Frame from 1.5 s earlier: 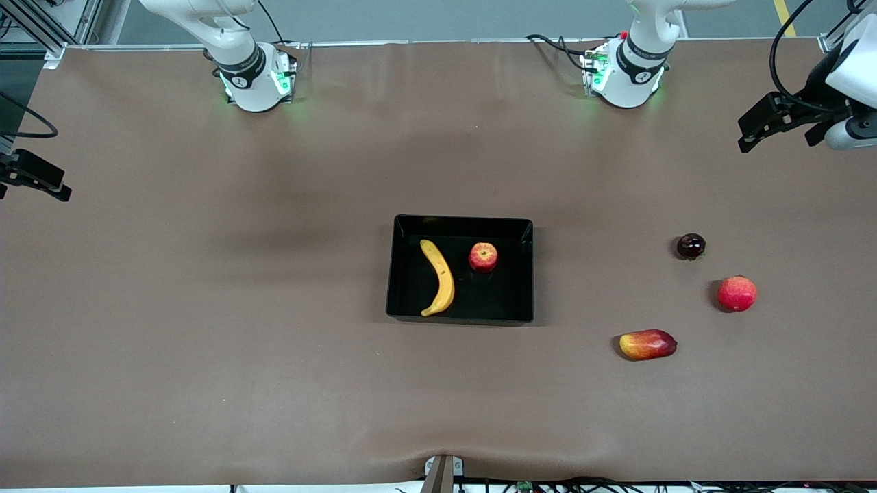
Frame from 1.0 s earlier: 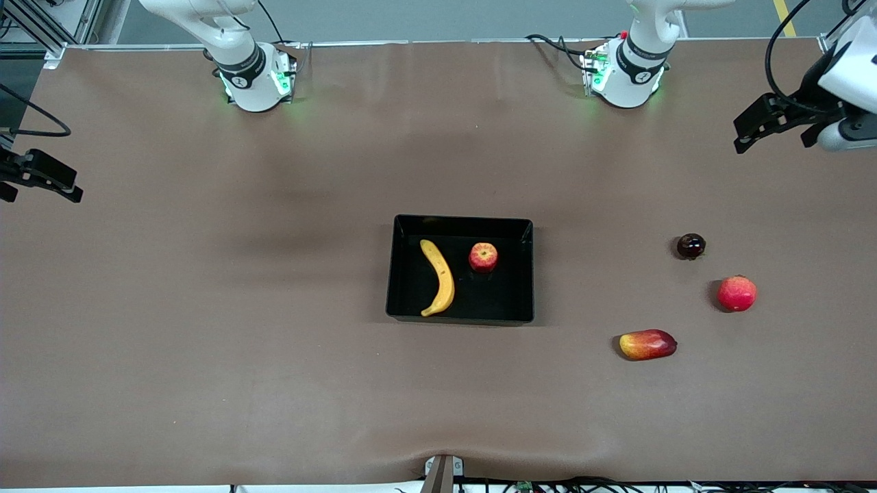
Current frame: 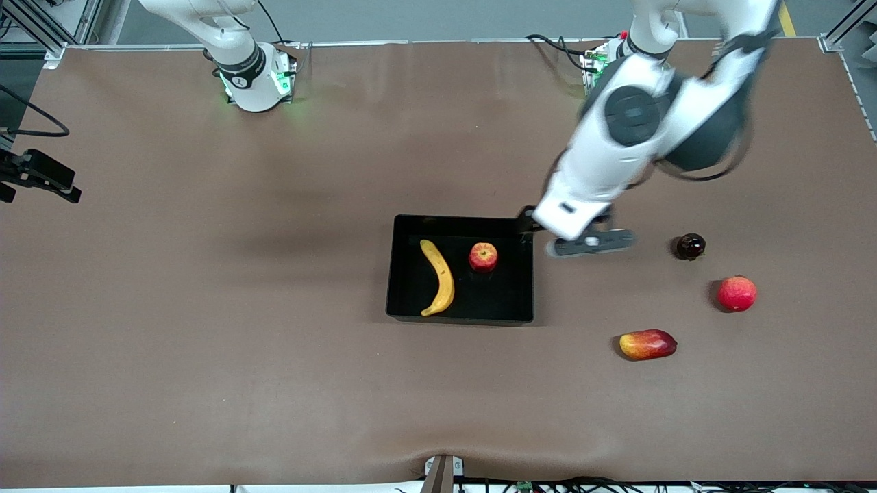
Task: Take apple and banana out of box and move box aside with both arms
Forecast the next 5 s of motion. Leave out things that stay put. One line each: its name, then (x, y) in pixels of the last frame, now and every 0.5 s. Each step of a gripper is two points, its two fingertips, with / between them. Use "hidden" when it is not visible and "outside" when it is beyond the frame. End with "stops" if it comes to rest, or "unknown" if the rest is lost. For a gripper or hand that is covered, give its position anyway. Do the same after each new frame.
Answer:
small red-yellow apple: (482, 256) (482, 256) (482, 256) hidden hidden hidden (515, 253) hidden (658, 288) stops
robot's left gripper: (532, 234)/(577, 228) (480, 248)/(516, 234) (475, 258)/(508, 244) (466, 263)/(497, 251) (466, 262)/(490, 253) (476, 263)/(503, 253) (550, 280)/(581, 269) (629, 297)/(657, 286) (650, 295)/(677, 285) (639, 294)/(671, 283) (629, 291)/(671, 280)
robot's right gripper: (15, 197)/(76, 198) (16, 198)/(77, 198) (17, 198)/(78, 199) (19, 199)/(80, 200) (31, 206)/(90, 206) (61, 225)/(116, 225) (75, 232)/(129, 230) (81, 232)/(134, 230) stops

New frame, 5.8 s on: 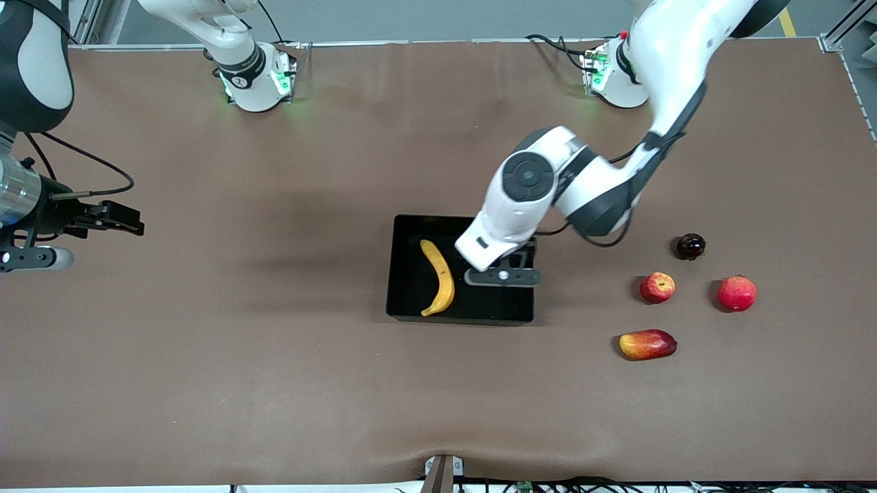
yellow banana: (440, 278) (440, 278) (439, 278) (430, 276) (462, 284) (571, 310) (657, 329) (703, 339) stops
black rectangular box: (460, 270) (460, 270) (460, 270) (460, 270) (460, 270) (460, 270) (460, 270) (460, 270) (451, 272) (408, 279) (363, 287)
robot's left gripper: (468, 260)/(510, 262) (432, 275)/(470, 273) (418, 271)/(453, 271) (427, 273)/(442, 273) (449, 276)/(464, 275) (568, 305)/(585, 301) (690, 329)/(706, 326) (703, 337)/(718, 335) (703, 338)/(722, 337) (710, 345)/(753, 339) (736, 337)/(784, 330)
robot's right gripper: (88, 233)/(140, 230) (90, 233)/(142, 230) (103, 235)/(152, 231) (128, 242)/(173, 238) (174, 244)/(218, 242) (262, 252)/(305, 248) (327, 263)/(367, 261) (374, 272)/(406, 270) (395, 273)/(400, 273) (372, 275)/(374, 275) (293, 278)/(294, 279)

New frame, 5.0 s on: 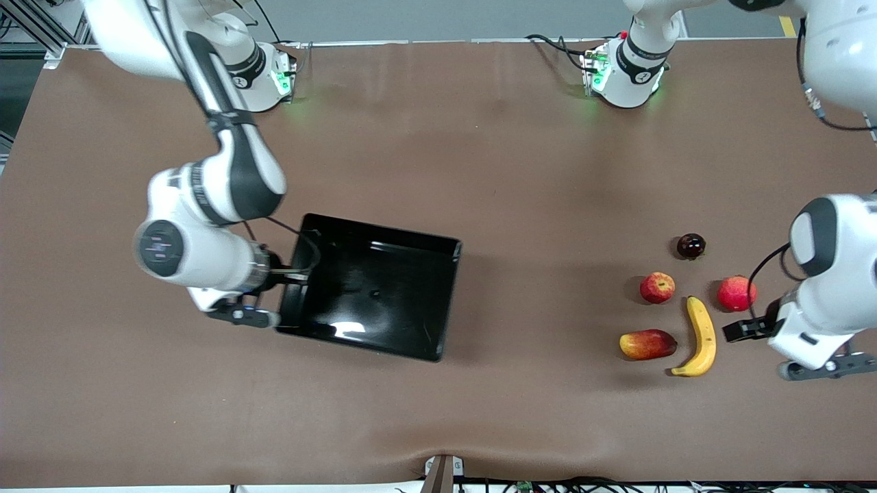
black rectangular box: (369, 286) (275, 286) (192, 285) (181, 284) stops
robot's left gripper: (732, 338)/(779, 331) (752, 309)/(805, 301) (759, 274)/(816, 265) (751, 267)/(808, 260) (736, 250)/(794, 245) (733, 240)/(791, 236) (732, 235)/(791, 231) (730, 229)/(790, 225) (731, 195)/(794, 191) (737, 182)/(798, 176) (730, 185)/(790, 180)
robot's right gripper: (298, 278)/(300, 279) (206, 282)/(207, 282) (127, 285)/(128, 285) (120, 282)/(122, 282) (123, 283)/(126, 283) (87, 305)/(110, 304) (45, 325)/(89, 316) (51, 278)/(100, 278) (26, 204)/(81, 204) (10, 165)/(70, 166) (20, 168)/(82, 169)

